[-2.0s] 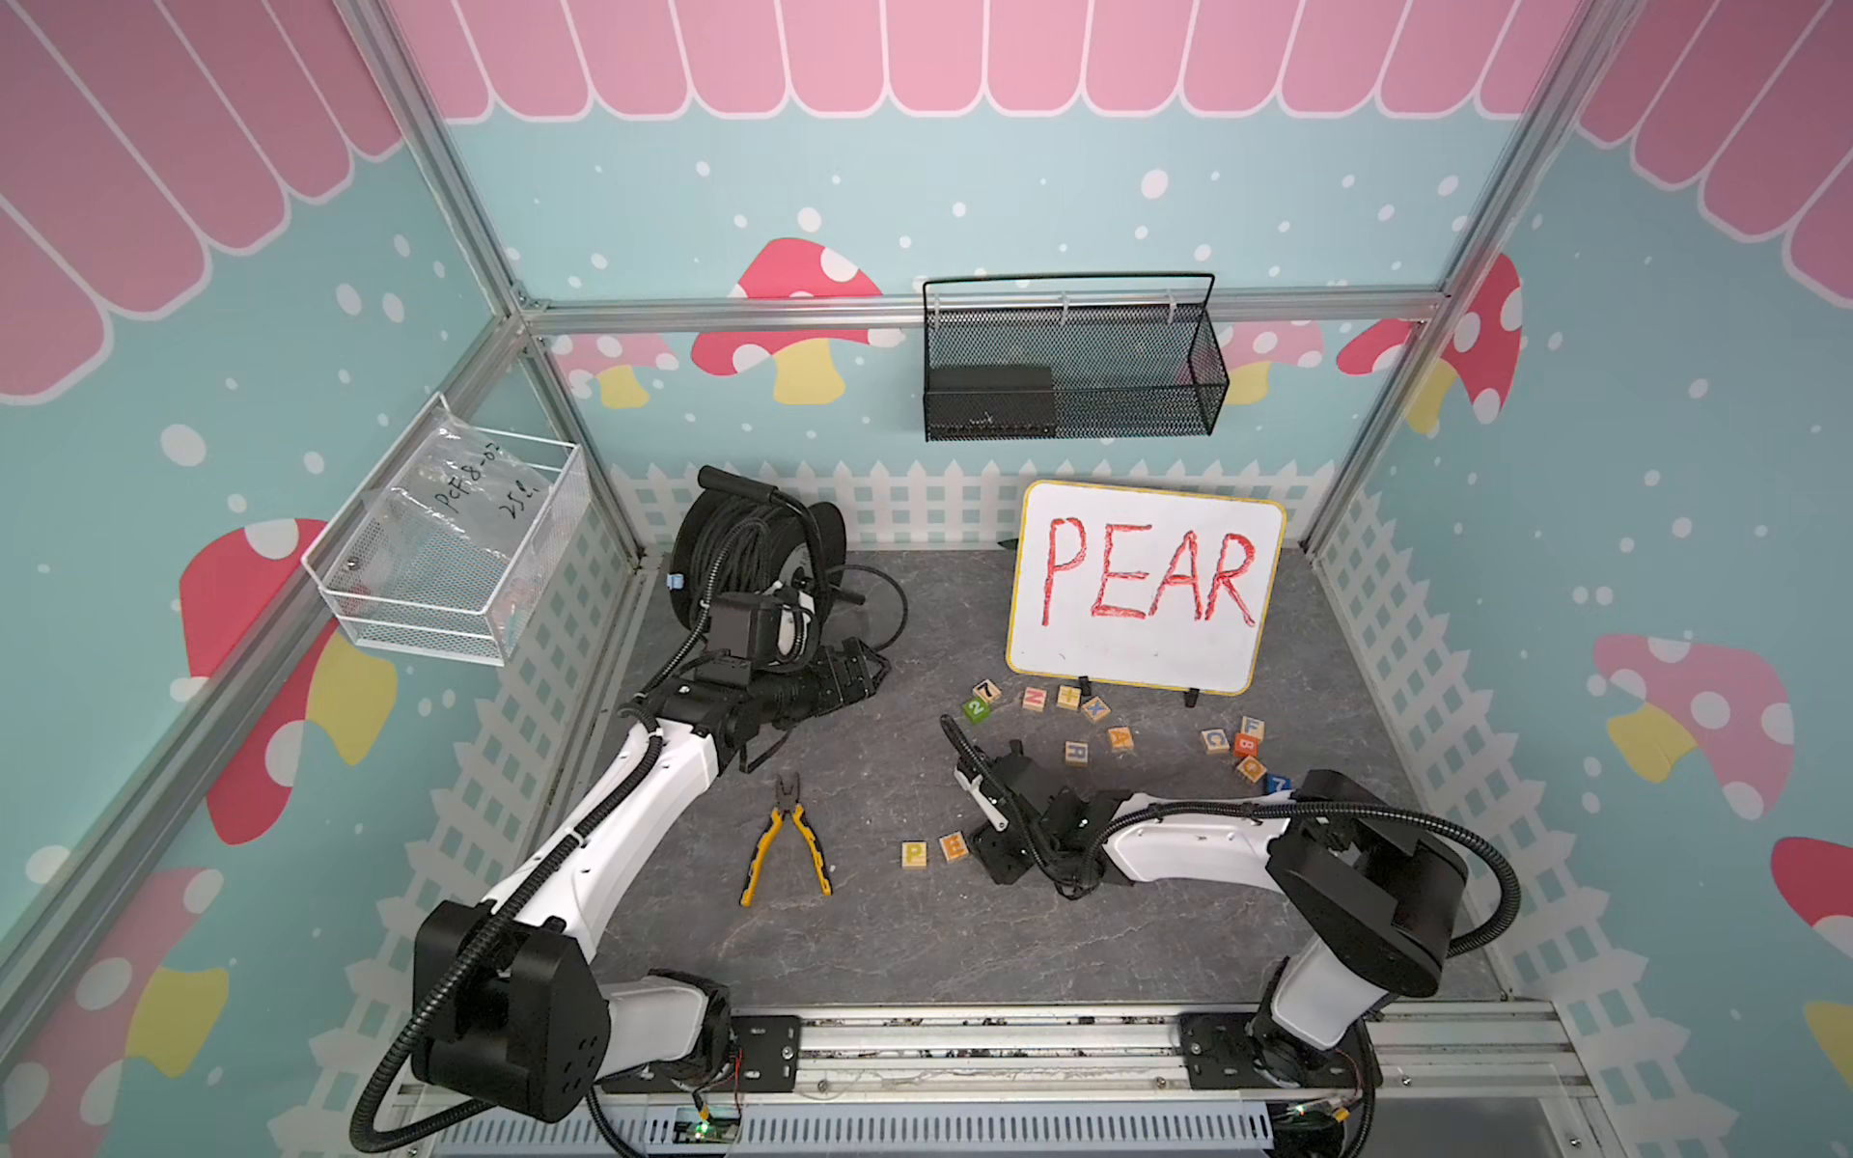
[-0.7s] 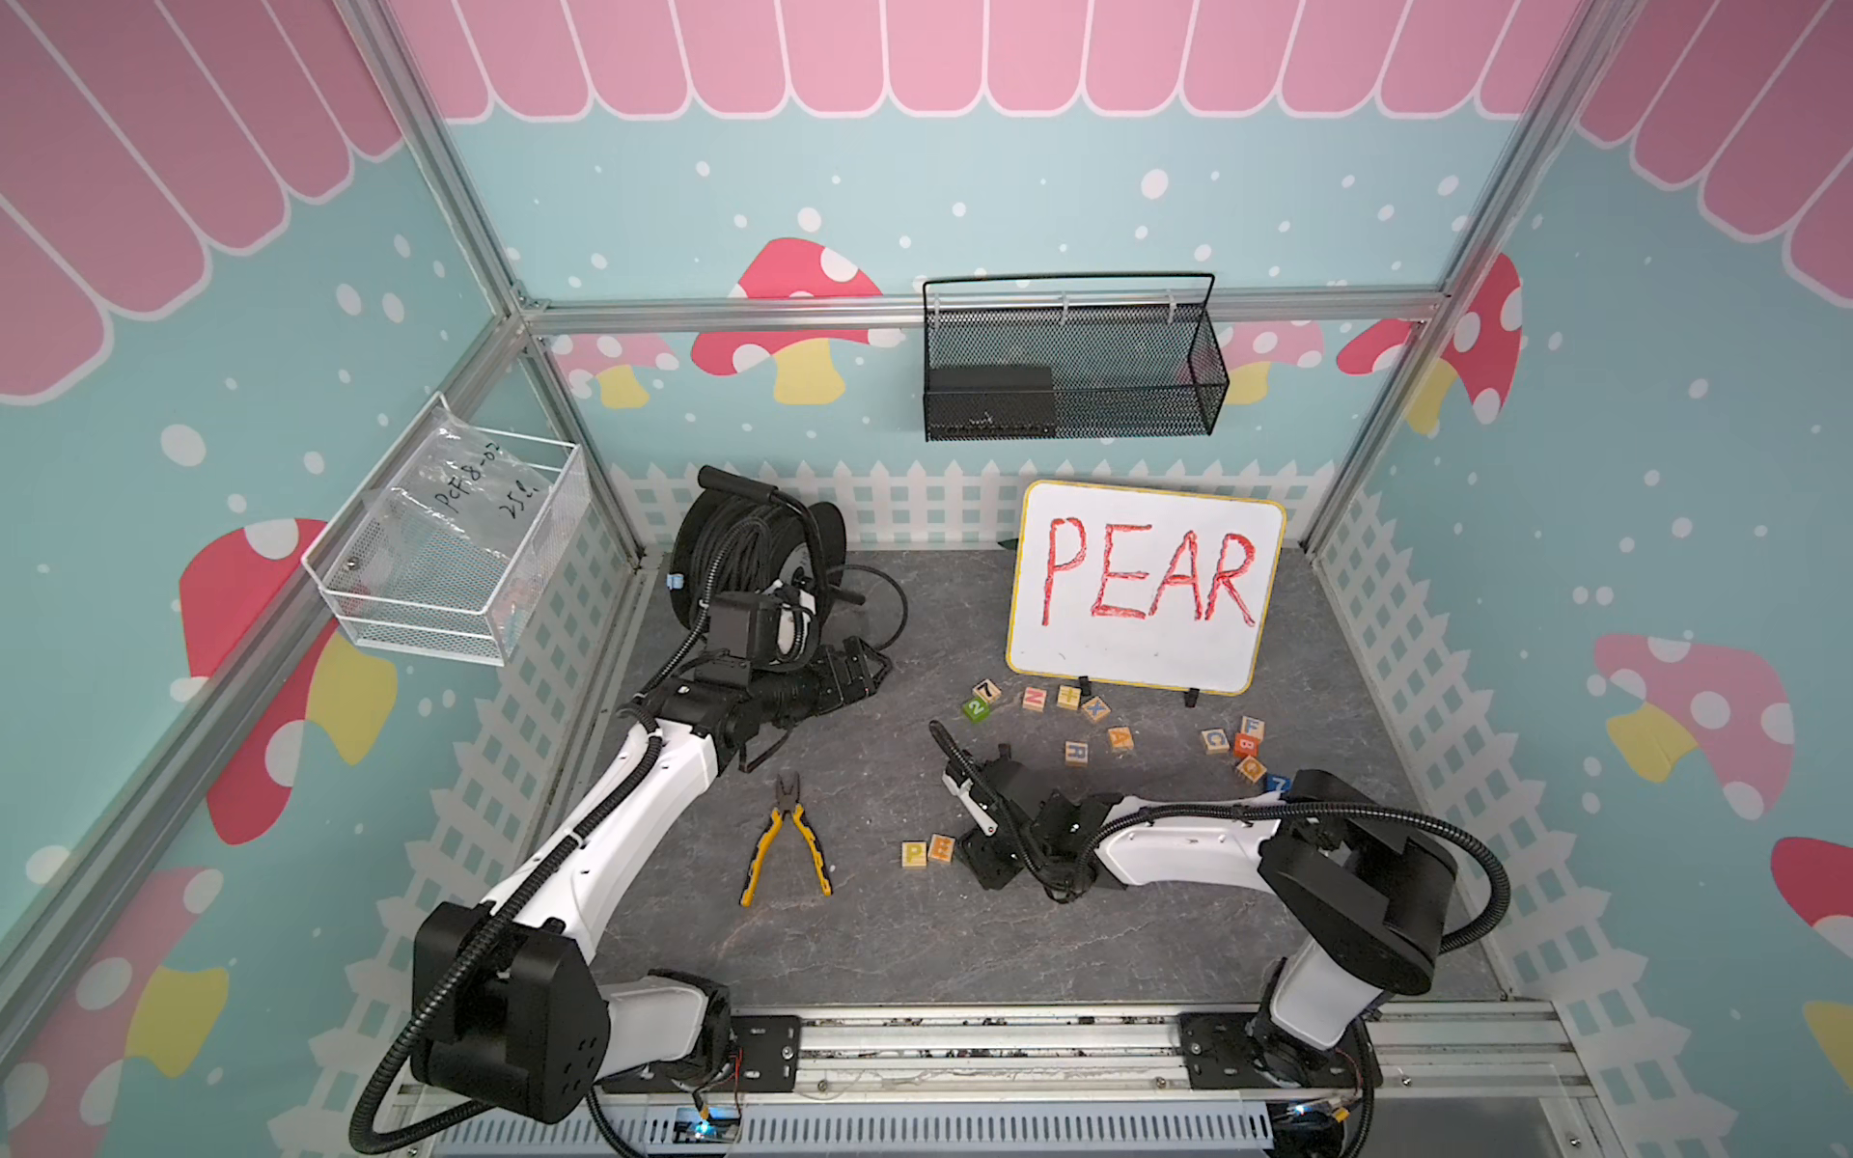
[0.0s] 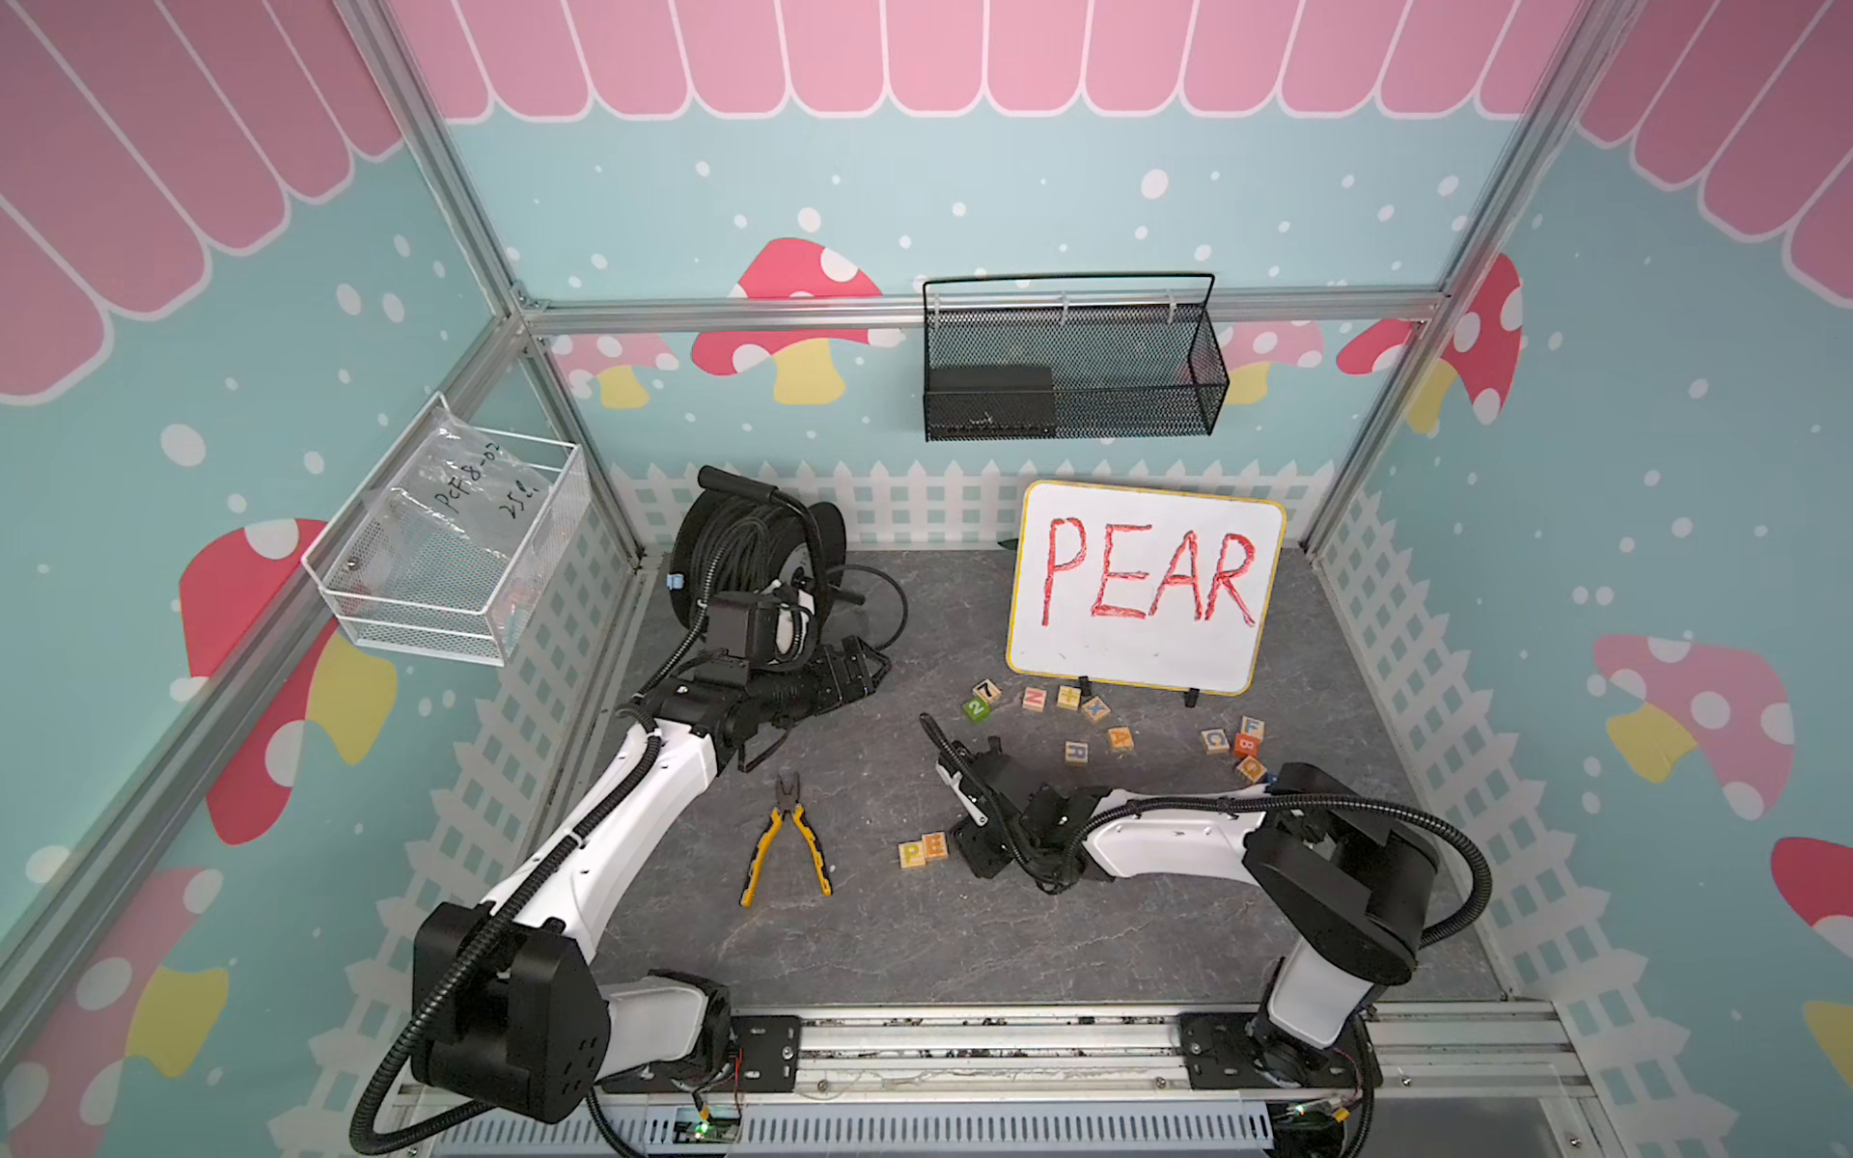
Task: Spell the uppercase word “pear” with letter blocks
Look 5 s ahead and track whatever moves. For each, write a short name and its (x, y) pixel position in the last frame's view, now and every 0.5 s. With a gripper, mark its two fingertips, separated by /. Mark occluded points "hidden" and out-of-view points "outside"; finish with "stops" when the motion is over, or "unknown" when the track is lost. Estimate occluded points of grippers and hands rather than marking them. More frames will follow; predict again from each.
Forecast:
wooden block with orange A: (1121, 738) (1121, 738) (1121, 738) (1121, 738) hidden hidden hidden hidden (1034, 776) hidden hidden
robot's left gripper: (832, 689)/(888, 665) (832, 689)/(888, 664) (832, 689)/(887, 664) (835, 688)/(889, 662) (899, 722)/(952, 705) (924, 745)/(978, 731) (923, 743)/(977, 731) (917, 743)/(972, 731) (905, 732)/(962, 723) (821, 679)/(881, 660) (815, 680)/(874, 657)
robot's right gripper: (953, 839)/(986, 812) (939, 822)/(973, 794) (937, 826)/(970, 798) (976, 775)/(1016, 756) (1069, 728)/(1111, 728) (1099, 729)/(1139, 727) (1106, 730)/(1132, 729) (1117, 734)/(1137, 732) (1027, 771)/(1045, 759) (979, 841)/(992, 824) (959, 854)/(971, 834)

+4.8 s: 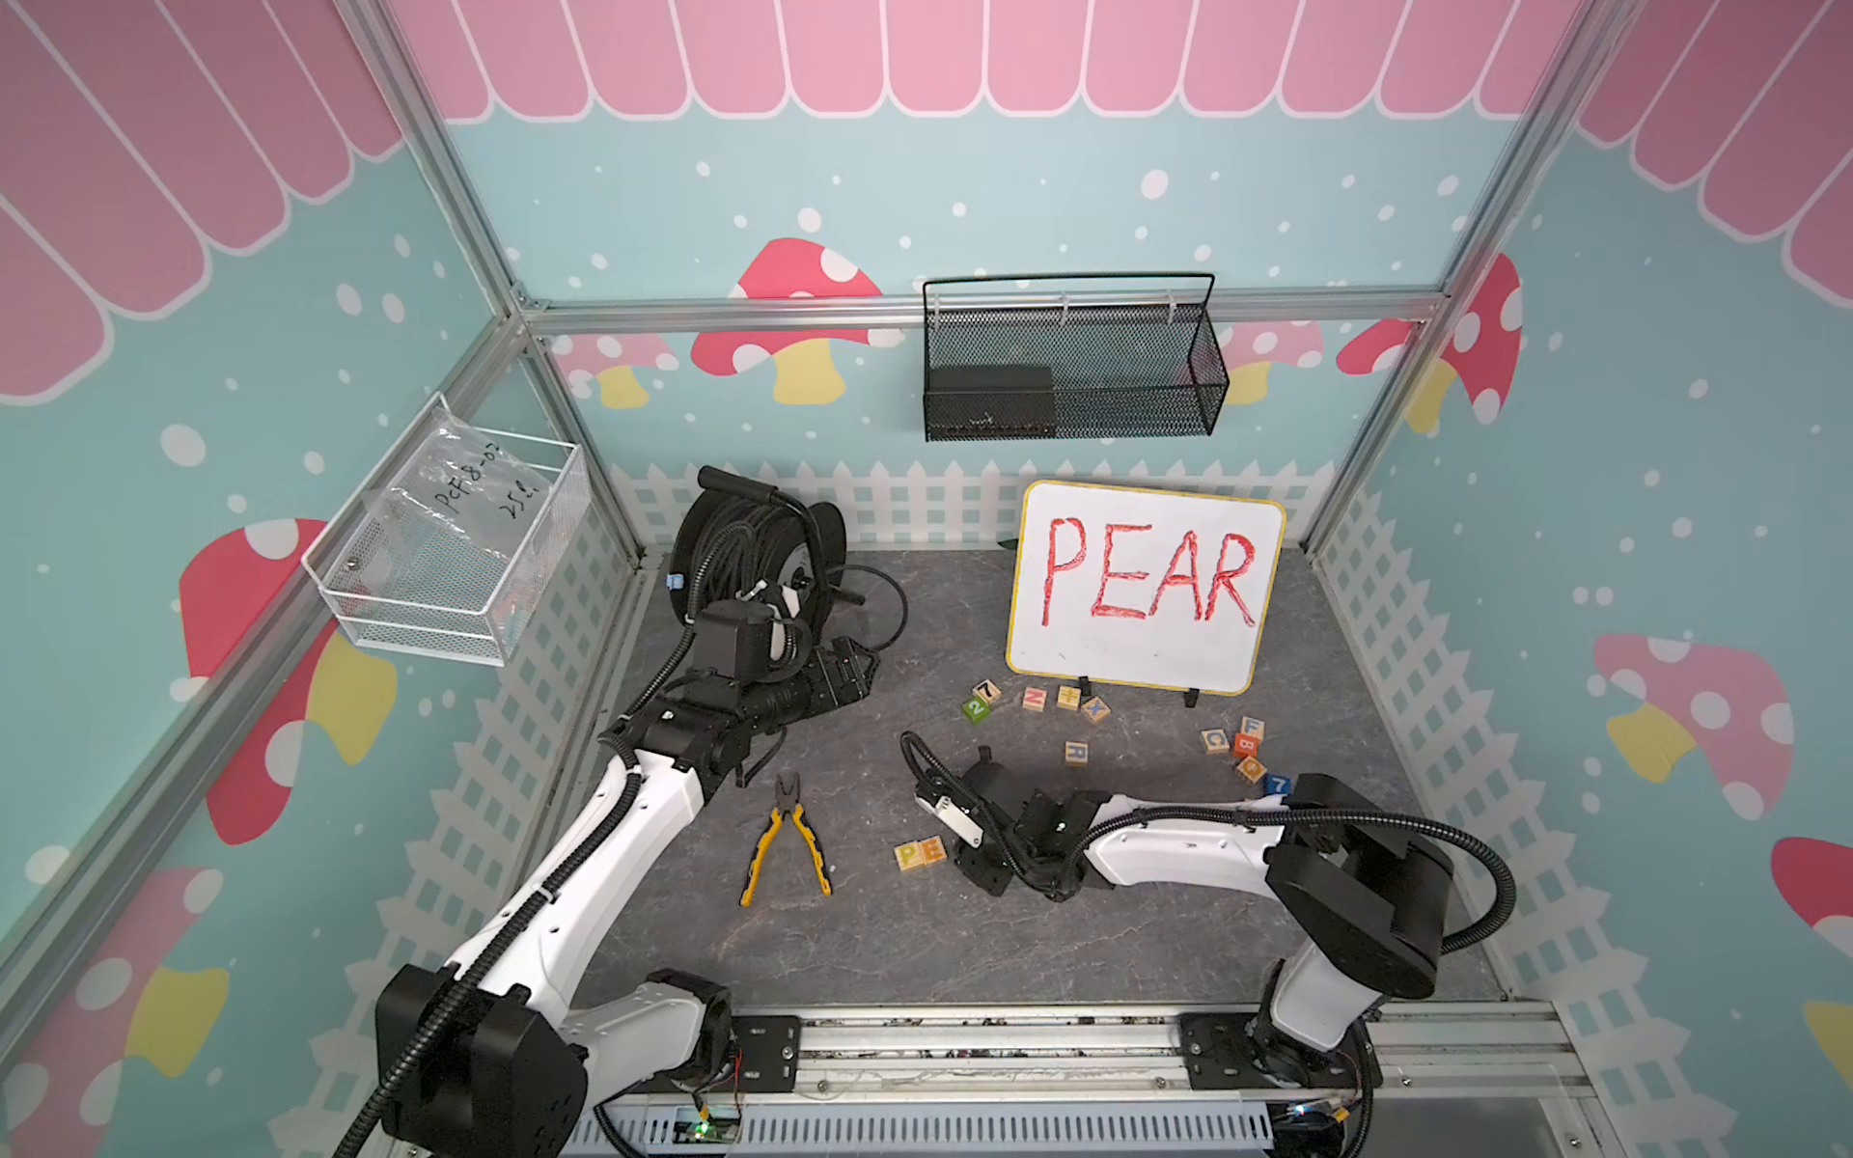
robot's right gripper: (959, 850)/(971, 833) (953, 866)/(970, 838) (960, 870)/(985, 836) (977, 878)/(1004, 848) (985, 863)/(1014, 835) (998, 860)/(1032, 831) (996, 852)/(1034, 834) (982, 844)/(1021, 829) (974, 845)/(1012, 828) (963, 851)/(999, 831) (997, 815)/(1043, 799)

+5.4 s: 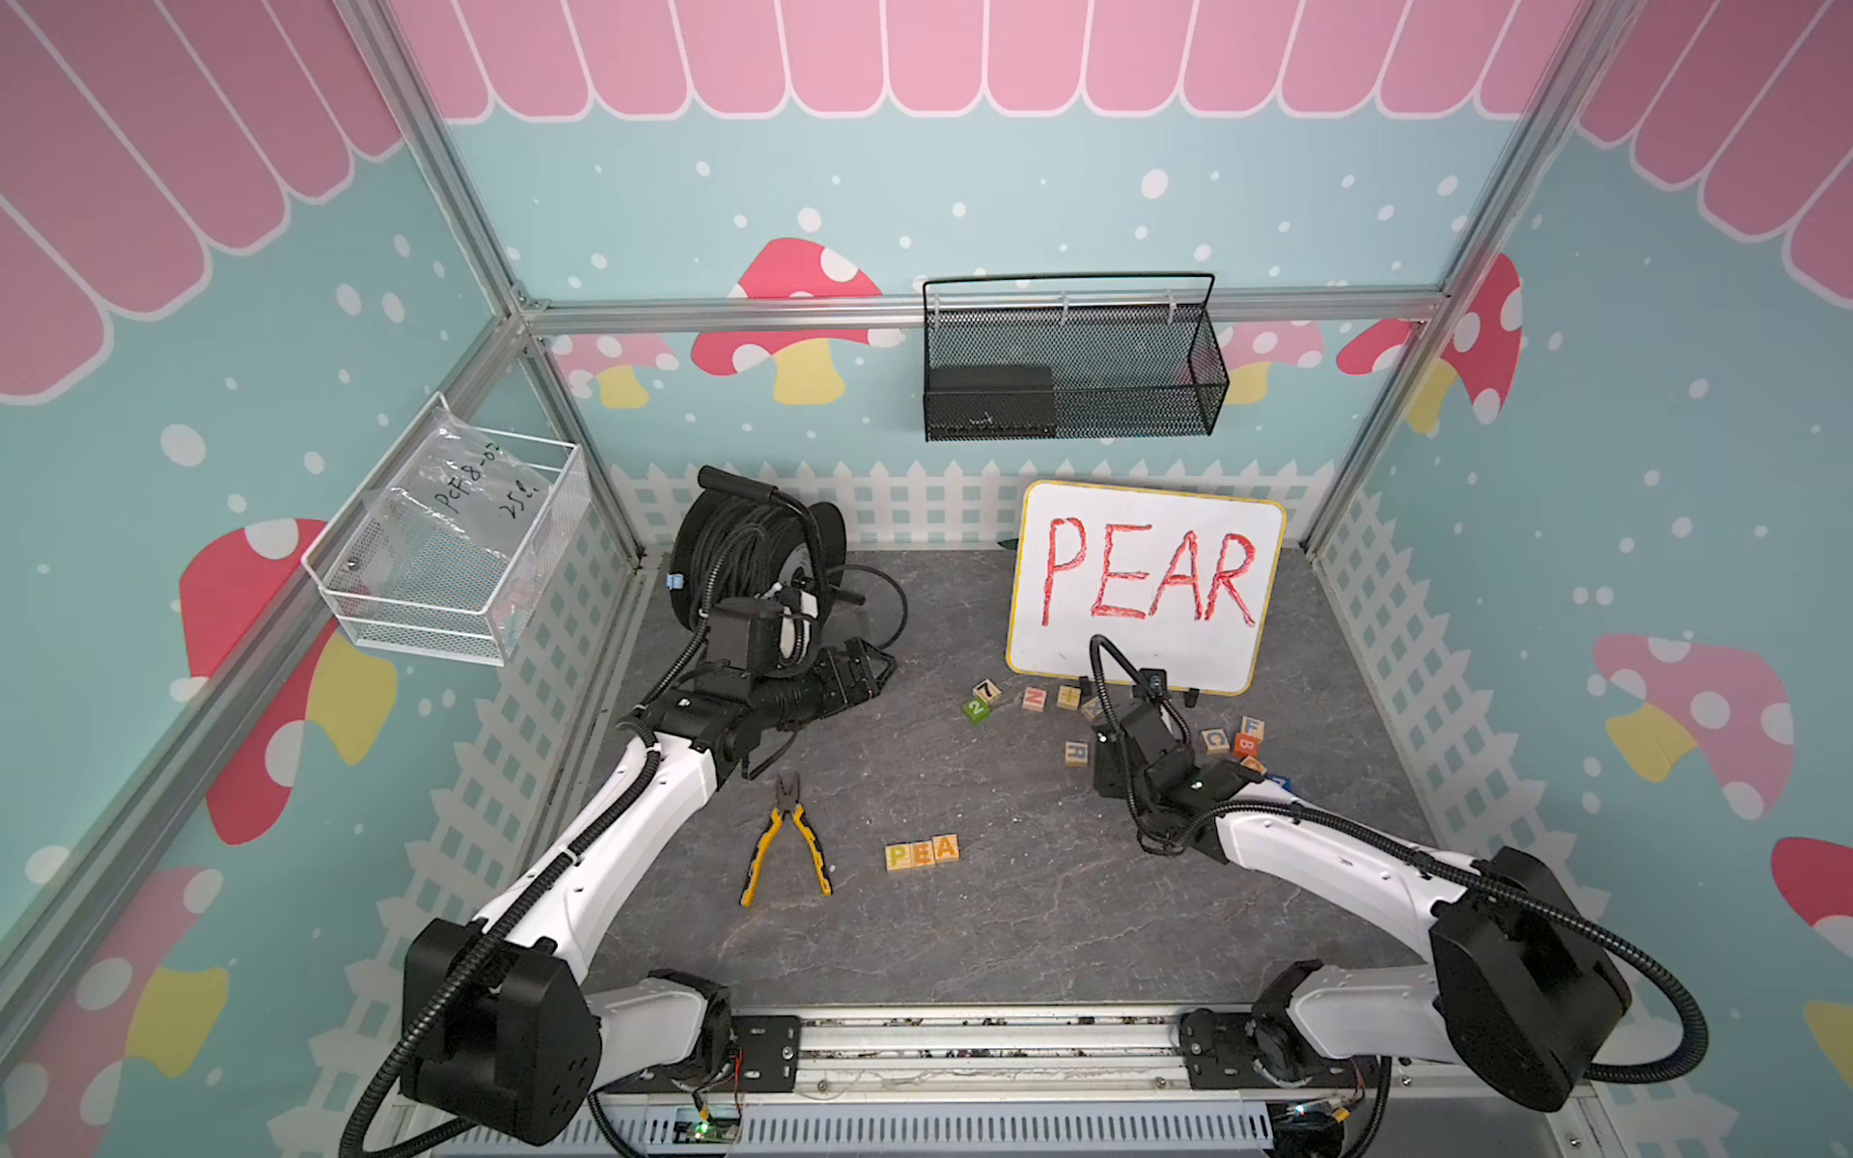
wooden block with gray R: (1077, 753) (1077, 753) (1077, 753) (1077, 753) (1077, 753) (1077, 753) hidden hidden hidden (1048, 822) (1032, 835)
robot's left gripper: (842, 689)/(895, 664) (964, 762)/(1014, 755) (987, 784)/(1037, 785) (973, 777)/(1027, 779) (951, 762)/(1008, 761) (916, 737)/(976, 731) stops
robot's right gripper: (1108, 747)/(1158, 752) (1191, 737)/(1240, 754) (1242, 742)/(1285, 766) (1260, 752)/(1302, 779) (1145, 729)/(1187, 734) (1070, 762)/(1109, 756) (1060, 756)/(1101, 751) (1061, 765)/(1093, 761) (1071, 763)/(1090, 761) (1050, 804)/(1067, 795) (1016, 875)/(1031, 860)

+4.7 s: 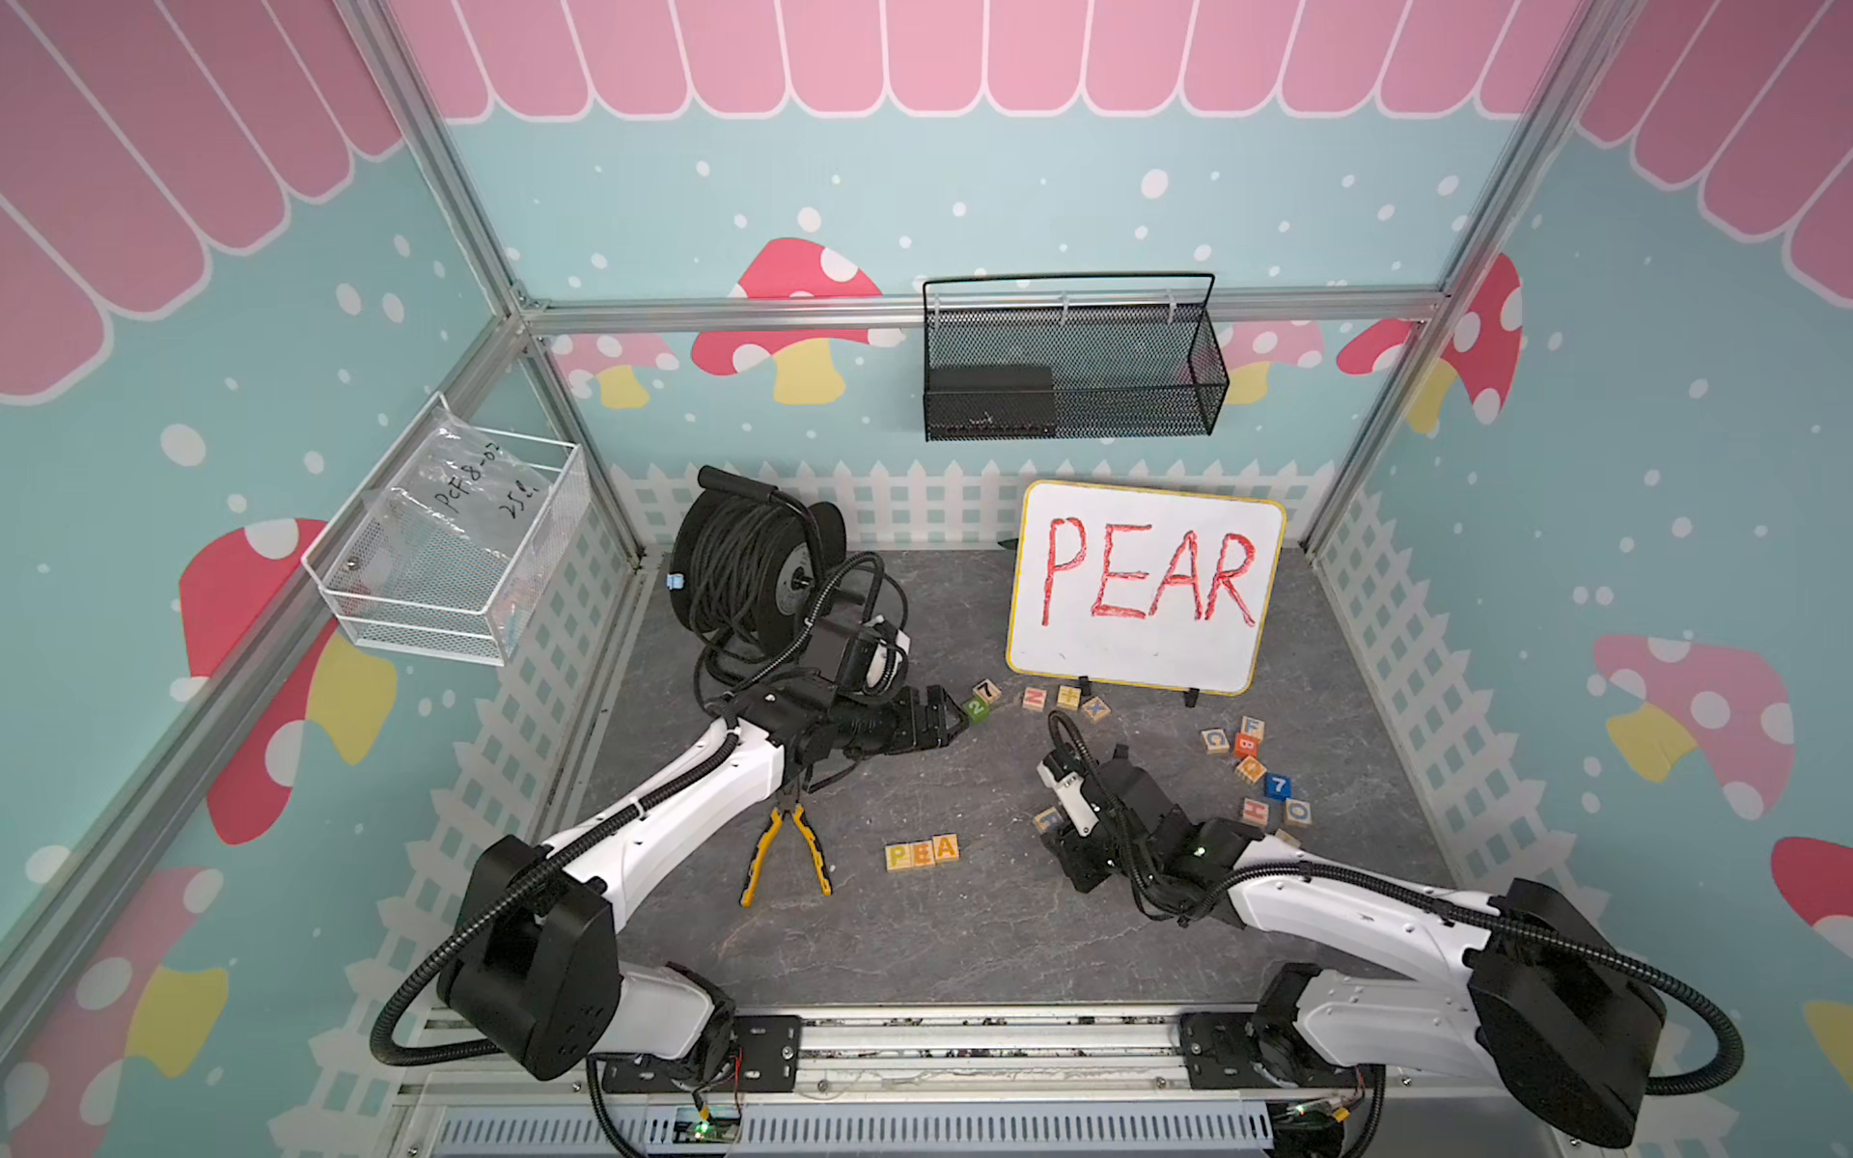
wooden block with gray R: (1048, 822) (1021, 844) (1006, 855) (1007, 851) (1009, 848) (1010, 848) (1008, 849) (997, 852) (988, 854) (974, 859) (973, 860)
robot's right gripper: (1045, 839)/(1062, 828) (1010, 875)/(1024, 860) (1004, 881)/(1029, 855) (1023, 870)/(1054, 850) (1026, 855)/(1059, 836) (1038, 845)/(1074, 830) (1027, 848)/(1062, 834) (1012, 850)/(1046, 837) (1002, 852)/(1036, 840) (988, 856)/(1022, 844) (999, 862)/(1037, 847)

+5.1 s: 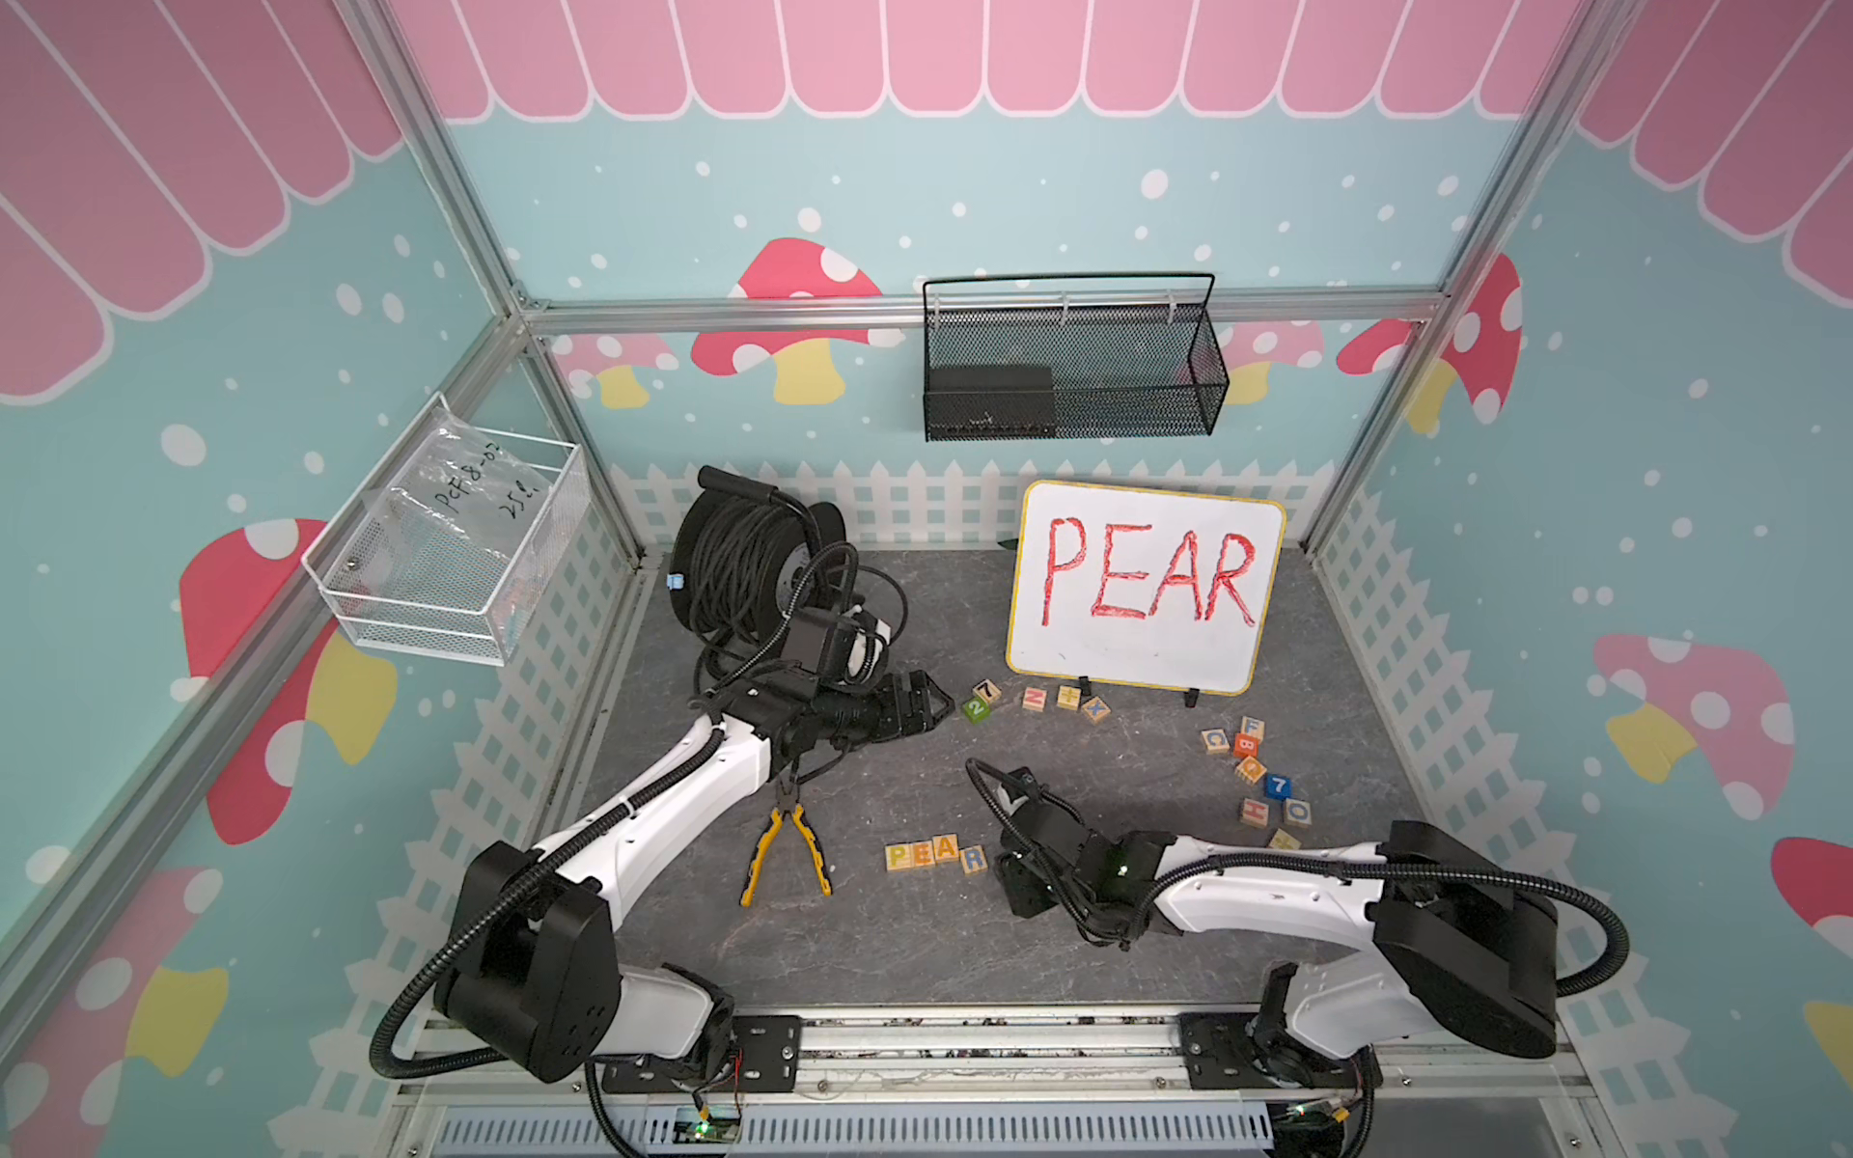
robot's left gripper: (896, 722)/(952, 706) (896, 722)/(952, 706) (888, 718)/(943, 701) (888, 718)/(943, 700) (887, 723)/(942, 704) (874, 796)/(934, 777) (871, 833)/(931, 810) (885, 842)/(946, 820) (884, 842)/(945, 821) (880, 856)/(942, 834) (891, 861)/(954, 840)
robot's right gripper: (997, 871)/(1036, 854) (988, 887)/(1027, 866) (978, 869)/(1017, 851) (972, 863)/(1011, 845) (985, 854)/(1028, 836) (1010, 834)/(1057, 820) (993, 843)/(1036, 825) stops

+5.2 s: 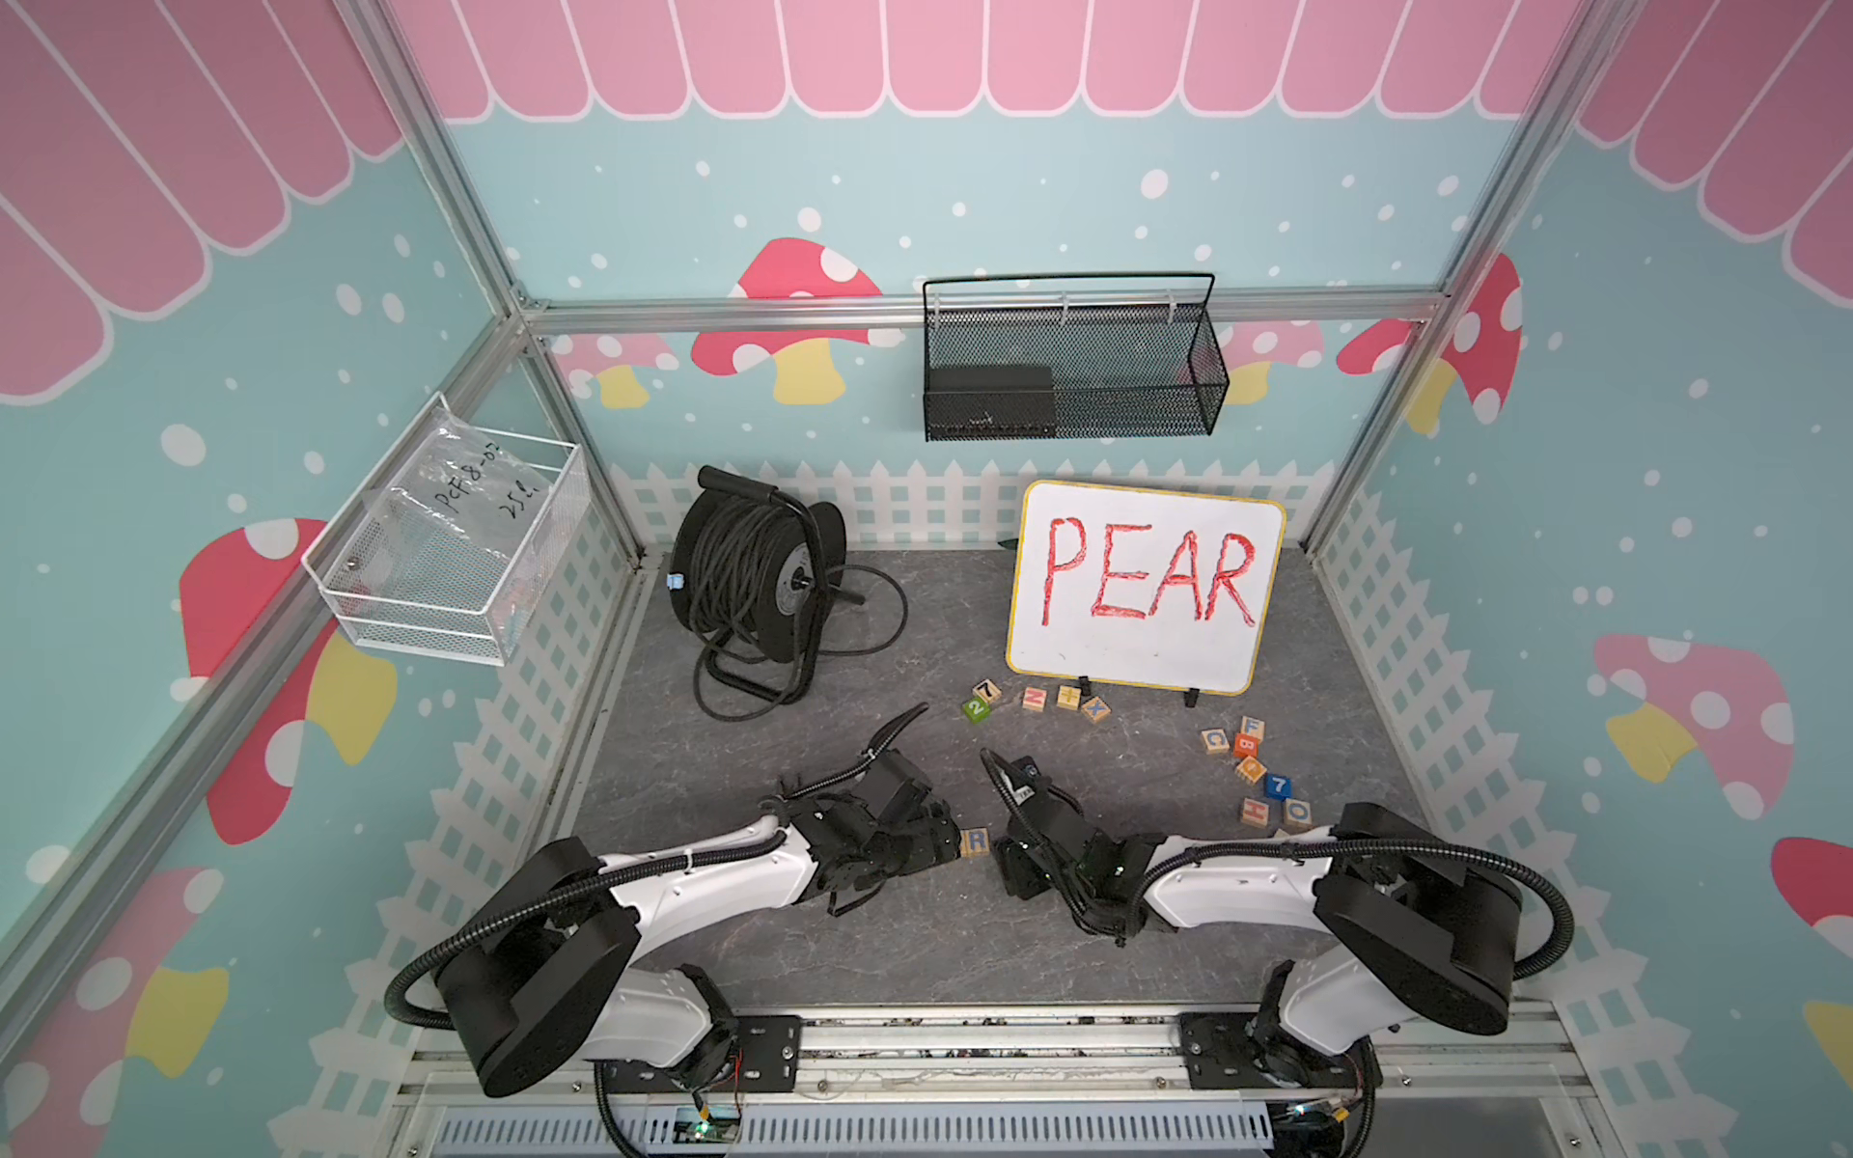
wooden block with orange A: (953, 845) (983, 840) stops
wooden block with gray R: (976, 842) (1006, 837) stops
robot's left gripper: (897, 858)/(959, 837) (924, 843)/(987, 825) (936, 844)/(999, 827) (908, 795)/(979, 785) (767, 682)/(850, 673) (644, 735)/(720, 701) (693, 716)/(766, 699) (689, 694)/(760, 678) stops
robot's right gripper: (993, 847)/(1036, 829) (1020, 841)/(1067, 824) (1046, 829)/(1095, 816) (1071, 787)/(1128, 778) (1164, 730)/(1242, 739) (1228, 722)/(1311, 750) (1247, 728)/(1329, 760) (1236, 726)/(1317, 748) (1226, 694)/(1307, 706) (1216, 694)/(1294, 701) (1215, 694)/(1292, 701)

